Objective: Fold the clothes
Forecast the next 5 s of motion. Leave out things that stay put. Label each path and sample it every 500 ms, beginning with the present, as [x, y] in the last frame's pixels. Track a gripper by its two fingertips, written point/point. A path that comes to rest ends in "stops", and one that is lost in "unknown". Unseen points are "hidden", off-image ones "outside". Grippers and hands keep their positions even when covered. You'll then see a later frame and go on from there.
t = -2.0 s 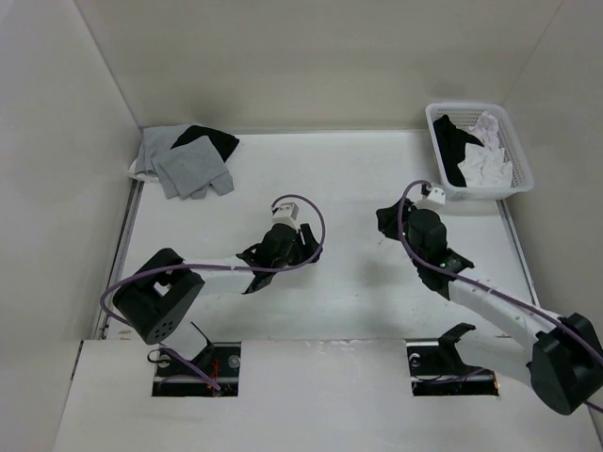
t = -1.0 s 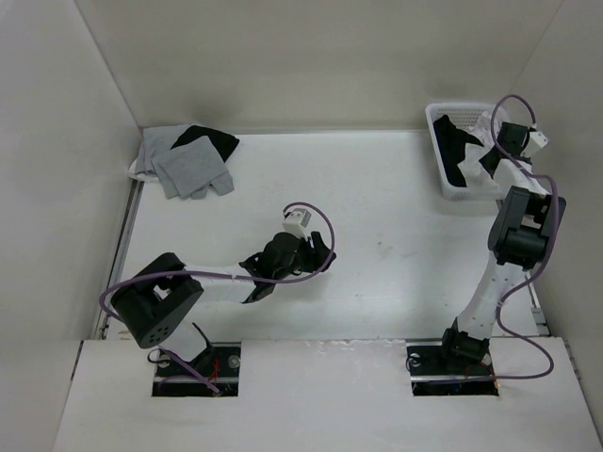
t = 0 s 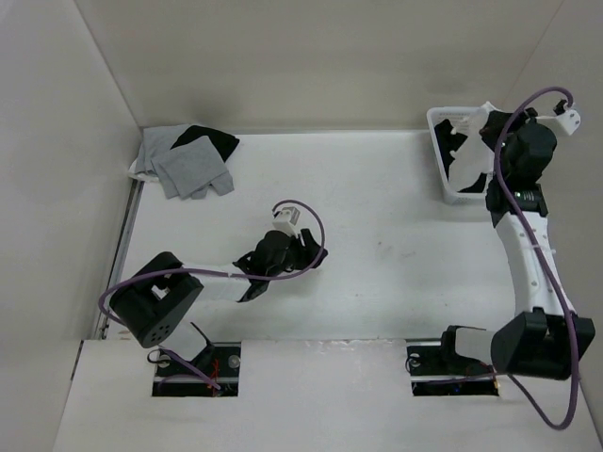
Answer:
white camisole top: [473, 149] [395, 187] [313, 260] [316, 262] [316, 262] [316, 263] [316, 266] [316, 267] [315, 264] [309, 233] [305, 255]
robot's left gripper: [312, 250]/[326, 250] [284, 237]/[296, 234] [239, 222]/[249, 214] [262, 246]/[270, 243] [292, 278]/[303, 280] [253, 248]/[265, 242] [264, 267]/[274, 263] [271, 268]/[279, 266] [266, 262]/[268, 261] [244, 180]/[246, 179] [193, 147]/[195, 146]
robot's right gripper: [496, 112]/[496, 112] [404, 154]/[404, 154] [349, 175]/[349, 175] [356, 200]/[356, 200] [351, 269]/[357, 270] [320, 229]/[325, 229] [315, 236]/[320, 236] [314, 241]/[318, 240] [319, 237]/[319, 237] [351, 170]/[351, 170] [433, 170]/[433, 170]

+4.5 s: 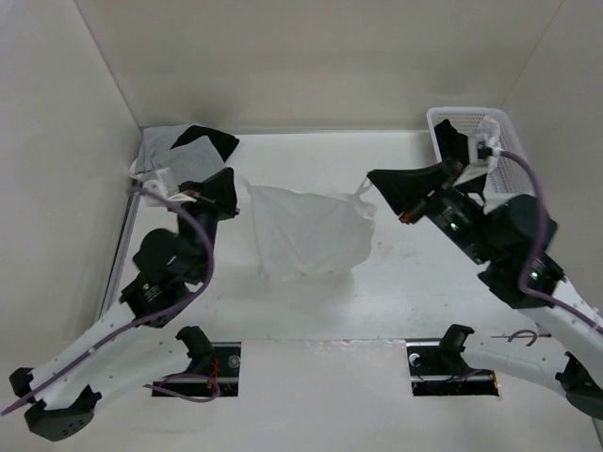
white camisole top: [309, 232] [306, 254] [317, 255] [347, 228] [347, 228] [347, 228] [347, 228] [345, 228] [336, 228] [325, 231] [325, 231]
robot's left gripper: [227, 167]/[229, 166] [186, 141]/[188, 141] [248, 169]/[251, 169] [248, 118]/[252, 117] [298, 245]/[304, 245] [307, 280]/[317, 277] [320, 283]/[327, 281] [319, 288]/[326, 287] [286, 261]/[288, 260] [264, 274]/[266, 273] [266, 273]/[268, 272]
robot's right gripper: [371, 169]/[371, 169] [435, 165]/[435, 165] [370, 143]/[370, 143] [363, 126]/[369, 129] [370, 194]/[370, 194] [379, 218]/[379, 218] [379, 221]/[380, 221] [379, 222]/[380, 222] [382, 227]/[389, 230] [360, 276]/[365, 278] [360, 273]/[360, 273]

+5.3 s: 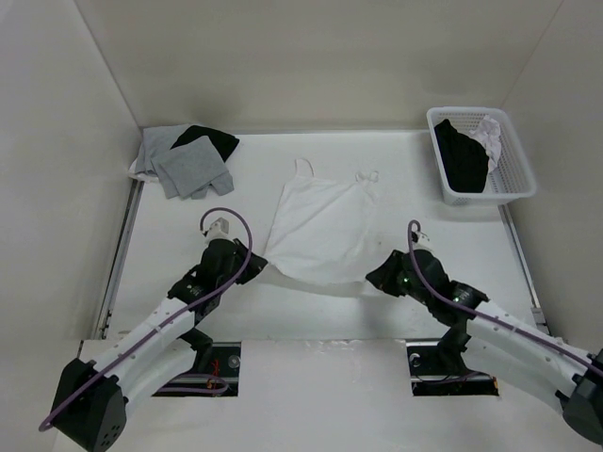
white camisole top: [324, 233] [323, 234] [323, 234] [323, 234] [308, 239] [298, 242] [302, 238] [307, 234] [311, 231] [317, 231] [329, 220]
robot's left gripper: [263, 261]/[265, 260] [257, 261]/[259, 260] [256, 260]/[257, 259] [256, 260]/[257, 259] [223, 188]/[225, 187] [215, 181]/[217, 180] [226, 134]/[228, 132] [230, 168]/[231, 166] [240, 264]/[241, 263] [245, 249]/[246, 247] [265, 153]/[267, 151]
robot's right gripper: [367, 276]/[369, 276] [364, 295]/[372, 298] [357, 284]/[363, 287] [357, 287]/[357, 287] [379, 230]/[379, 230] [399, 199]/[399, 199] [368, 132]/[368, 132] [369, 170]/[369, 170] [360, 289]/[360, 289] [369, 279]/[369, 279] [380, 181]/[380, 181]

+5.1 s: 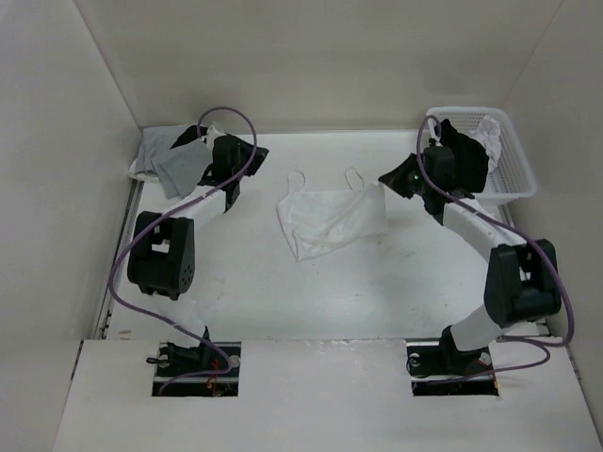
white camisole top: [332, 218] [332, 218] [332, 218] [332, 218] [332, 218] [331, 218] [329, 218] [321, 241] [318, 243] [320, 214] [321, 203]
robot's left gripper: [266, 152]/[267, 150] [296, 227]/[303, 224] [294, 238]/[300, 233] [297, 232]/[301, 228] [294, 233]/[298, 229] [297, 232]/[299, 229] [290, 234]/[291, 233] [261, 263]/[262, 262] [250, 252]/[252, 251] [267, 161]/[268, 159] [260, 179]/[265, 174]
robot's right gripper: [380, 179]/[380, 179] [380, 197]/[380, 197] [380, 201]/[380, 201] [379, 202]/[379, 202] [379, 202]/[379, 202] [378, 205]/[378, 205] [372, 224]/[372, 224] [359, 290]/[359, 290] [364, 282]/[364, 282] [380, 189]/[380, 189] [378, 186]/[379, 188]

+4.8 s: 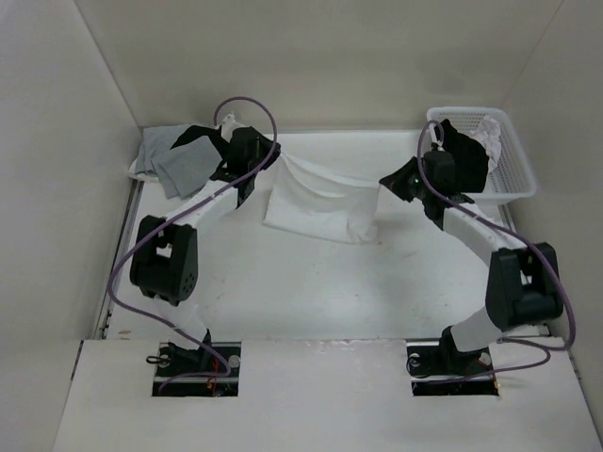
white camisole top: [320, 202] [322, 205] [323, 208] [323, 208] [323, 209] [322, 216] [321, 224] [320, 229] [320, 229] [319, 231] [310, 245]
robot's left gripper: [275, 147]/[278, 145] [254, 211]/[260, 206] [257, 226]/[264, 219] [263, 220]/[265, 218] [263, 223]/[264, 221] [264, 221]/[265, 220] [259, 233]/[260, 232] [249, 251]/[255, 243] [255, 242]/[262, 235] [260, 240]/[262, 238] [258, 230]/[259, 229]
robot's right gripper: [381, 180]/[381, 180] [372, 208]/[372, 208] [366, 229]/[371, 231] [368, 238]/[368, 238] [372, 250]/[377, 252] [364, 236]/[364, 236] [374, 249]/[374, 249] [369, 263]/[376, 267] [368, 267]/[374, 272] [367, 260]/[368, 261] [367, 259]/[367, 259]

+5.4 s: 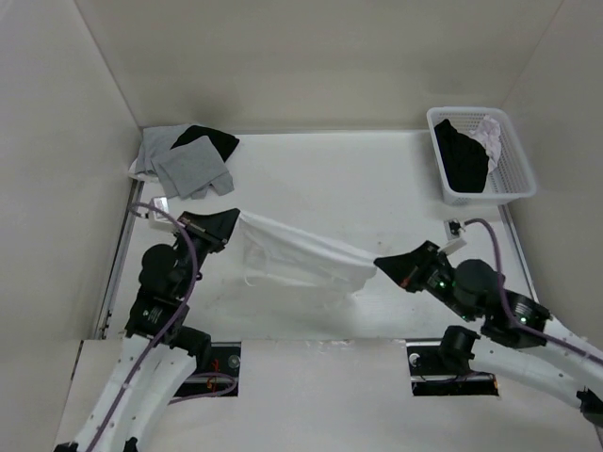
white camisole top: [303, 256] [314, 278] [318, 259] [321, 241] [305, 267] [315, 268] [317, 251] [318, 239] [318, 244] [318, 248] [318, 251]
robot's left gripper: [236, 210]/[237, 209] [242, 230]/[244, 229] [261, 201]/[262, 200] [261, 207]/[262, 206] [233, 218]/[235, 217] [247, 231]/[248, 230] [267, 187]/[268, 186] [261, 213]/[262, 212] [254, 229]/[256, 228] [258, 232]/[261, 229] [280, 228]/[284, 225]
robot's right gripper: [375, 258]/[375, 258] [385, 248]/[385, 248] [375, 210]/[375, 210] [378, 224]/[378, 224] [382, 269]/[382, 269] [378, 240]/[378, 240] [376, 212]/[376, 212] [373, 234]/[373, 234] [358, 279]/[358, 279] [362, 278]/[363, 279] [362, 262]/[367, 263]

